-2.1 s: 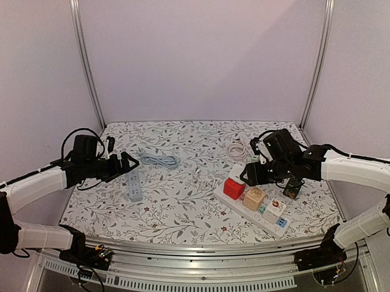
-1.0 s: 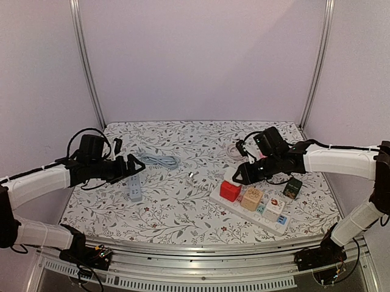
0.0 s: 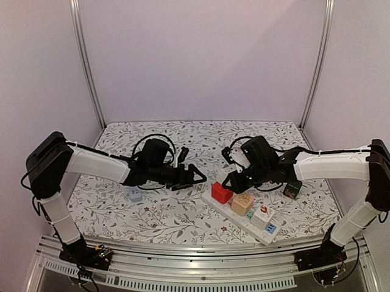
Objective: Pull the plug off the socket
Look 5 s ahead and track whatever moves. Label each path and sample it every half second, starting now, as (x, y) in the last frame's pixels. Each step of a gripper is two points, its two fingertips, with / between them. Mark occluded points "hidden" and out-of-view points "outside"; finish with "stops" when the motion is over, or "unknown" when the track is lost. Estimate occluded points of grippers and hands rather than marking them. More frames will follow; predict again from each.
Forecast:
small white plug: (224, 178) (224, 178) (222, 178) (224, 174) (234, 152) hidden hidden (286, 176) hidden hidden hidden
white cube plug with picture: (263, 217) (261, 218) (260, 219) (259, 221) (258, 222) stops
dark green cube plug: (292, 188) (292, 188) (292, 188) (292, 188) (292, 188) (294, 188) (300, 190) stops
robot's left gripper: (193, 184)/(206, 179) (203, 186)/(211, 182) (209, 188)/(216, 185) (212, 187)/(216, 186) (212, 187)/(217, 187) (202, 187)/(216, 185) (195, 185)/(211, 184) (193, 186)/(209, 183) (182, 186)/(196, 182) (180, 183)/(194, 178) (181, 184)/(195, 178)
robot's right gripper: (223, 186)/(226, 185) (223, 186)/(225, 185) (221, 187)/(223, 186) (223, 185)/(225, 185) (235, 160)/(238, 160) (280, 174)/(283, 175) (276, 179)/(291, 183) (254, 167)/(275, 167) (216, 185)/(237, 177) (212, 192)/(232, 182) (214, 192)/(227, 186)

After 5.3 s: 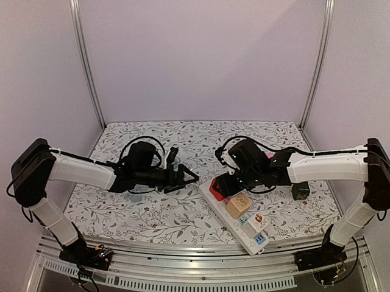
long white power strip: (234, 218) (227, 209) (227, 208) (227, 209) (227, 209) (229, 208) (230, 206) (230, 205) (229, 204) (223, 203) (203, 195)
red cube plug: (221, 189) (217, 177) (218, 177) (219, 177) (222, 177) (225, 176) (228, 174) (228, 173) (229, 169) (239, 155) (271, 174)
tan cube plug: (238, 206) (234, 200) (234, 200) (234, 202) (236, 203) (238, 203) (240, 202) (240, 201) (239, 199) (231, 195) (210, 187)
white cube plug with picture: (255, 224) (249, 222) (249, 223) (248, 225) (247, 227) (249, 227) (251, 226) (251, 226) (250, 222) (246, 217) (224, 210)
robot's left gripper: (185, 184)/(198, 178) (194, 185)/(203, 179) (200, 180)/(203, 177) (201, 180)/(204, 177) (202, 177)/(205, 174) (204, 175)/(207, 173) (206, 172)/(209, 170) (206, 172)/(210, 170) (204, 172)/(209, 170) (195, 174)/(199, 171) (175, 165)/(179, 162)
robot's right gripper: (214, 187)/(226, 181) (211, 177)/(223, 172) (212, 176)/(224, 172) (214, 176)/(227, 172) (218, 174)/(230, 171) (222, 173)/(234, 170) (225, 171)/(237, 167) (225, 171)/(238, 167) (224, 169)/(237, 165) (231, 152)/(246, 149) (268, 168)/(281, 170)

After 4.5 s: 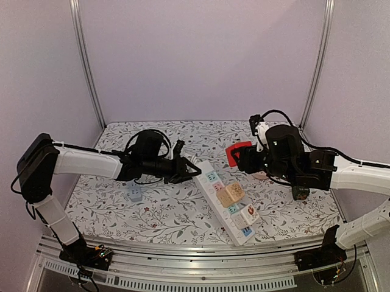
long white power strip: (223, 203) (202, 195) (197, 193) (196, 192) (196, 192) (196, 192) (195, 194) (192, 196) stops
red cube plug: (239, 154) (273, 175) (282, 183) (283, 192) stops
tan cube plug: (231, 195) (209, 187) (205, 186) (204, 186) (204, 186) (204, 186) (203, 188) (201, 189) (199, 190) stops
white cube plug with picture: (246, 217) (223, 209) (219, 208) (218, 209) (218, 209) (218, 209) (216, 211) (214, 213) (212, 214) stops
robot's left gripper: (194, 175)/(199, 172) (174, 165)/(178, 162) (170, 164)/(174, 161) (169, 163)/(173, 160) (169, 163)/(173, 160) (170, 163)/(173, 160) (169, 164)/(173, 161) (168, 164)/(172, 162) stops
robot's right gripper: (233, 152)/(248, 150) (269, 170)/(282, 172) (277, 177)/(290, 180) (276, 171)/(296, 176) (236, 166)/(255, 161) (192, 188)/(211, 177) (190, 190)/(201, 184) (188, 189)/(199, 185) (186, 192)/(199, 186) (187, 190)/(199, 185) (185, 194)/(198, 187)

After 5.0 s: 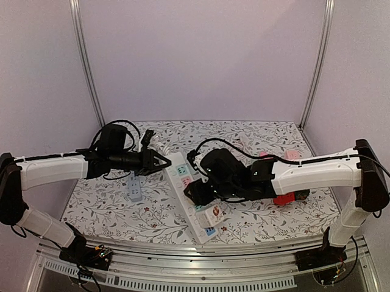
long white power strip: (191, 198) (192, 197) (190, 198) (191, 198) (186, 196) (183, 195) stops
tan cube plug: (199, 192) (200, 191) (200, 192) (200, 192) hidden (250, 187) (260, 188) (265, 195) (263, 203) stops
white cube plug with picture: (210, 216) (211, 216) (210, 217) (211, 215) (206, 210) (204, 210) stops
robot's left gripper: (166, 165)/(169, 163) (166, 165)/(169, 163) (166, 165)/(169, 163) (162, 166)/(166, 163) (159, 166)/(162, 163) (155, 165)/(158, 162) stops
robot's right gripper: (185, 194)/(198, 187) (190, 190)/(202, 185) (189, 190)/(201, 186) (185, 188)/(199, 181) (195, 180)/(209, 174) (237, 180)/(250, 181) (254, 185)/(267, 185) (258, 186)/(273, 187) (256, 183)/(275, 183) (226, 176)/(248, 170) (195, 207)/(214, 195)

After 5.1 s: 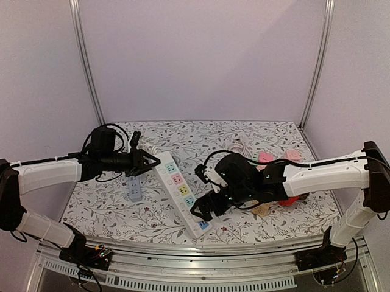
long white power strip: (182, 195) (181, 194) (179, 193) (180, 193) (178, 193) (177, 193) (173, 189) (168, 184) (161, 180) (144, 188) (139, 191)
tan cube plug: (262, 204) (262, 204) (262, 204) (262, 204) (262, 204) (262, 204) (262, 204) (262, 204) (263, 205) (271, 208) (276, 211)
white cube plug with picture: (203, 210) (203, 210) (201, 209) hidden hidden hidden hidden hidden (243, 198) (255, 196) (262, 196)
robot's left gripper: (155, 164)/(158, 161) (155, 164)/(159, 161) (154, 162)/(157, 159) (152, 165)/(155, 162) (151, 162)/(154, 160) (150, 164)/(154, 161) (149, 165)/(152, 162) (142, 154)/(145, 150) (140, 153)/(144, 149) (134, 159)/(138, 156) (125, 161)/(138, 154)
robot's right gripper: (192, 212)/(210, 200) (190, 213)/(200, 207) (189, 211)/(199, 206) (191, 210)/(204, 203) (190, 208)/(201, 203) (191, 209)/(203, 203) (193, 199)/(207, 192) (218, 188)/(232, 186) (234, 196)/(248, 195) (250, 190)/(264, 190) (258, 185)/(282, 185)

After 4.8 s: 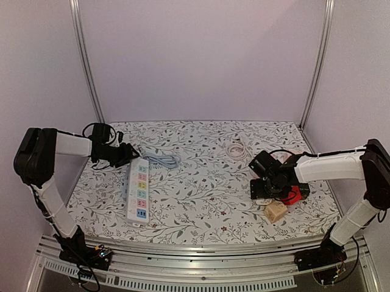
round pink socket: (261, 170) (261, 170) (261, 170) (261, 170) (258, 168) (214, 197) (208, 201) (207, 203) stops
flat pink plug: (266, 158) hidden hidden hidden hidden (202, 184) stops
small mint green plug: hidden hidden (255, 159) (255, 159) hidden hidden (205, 193) (204, 195) stops
coiled pale pink cable: (237, 150) (237, 150) (237, 150) (237, 150) (229, 150) (172, 185) (167, 195) (166, 200) stops
robot's left gripper: (129, 161)/(138, 155) (116, 151)/(132, 144) (112, 147)/(129, 139) (113, 152)/(130, 144) (115, 155)/(132, 147) (133, 159)/(149, 154) (168, 179)/(182, 174) (189, 186)/(201, 180) (197, 188)/(204, 183) (199, 187)/(201, 186) (198, 188)/(200, 187)
robot's right gripper: (254, 192)/(275, 191) (262, 170)/(286, 170) (252, 161)/(271, 161) (249, 160)/(262, 161) (248, 162)/(253, 162) (205, 194)/(210, 191) (204, 197)/(209, 195) (201, 199)/(206, 197) stops

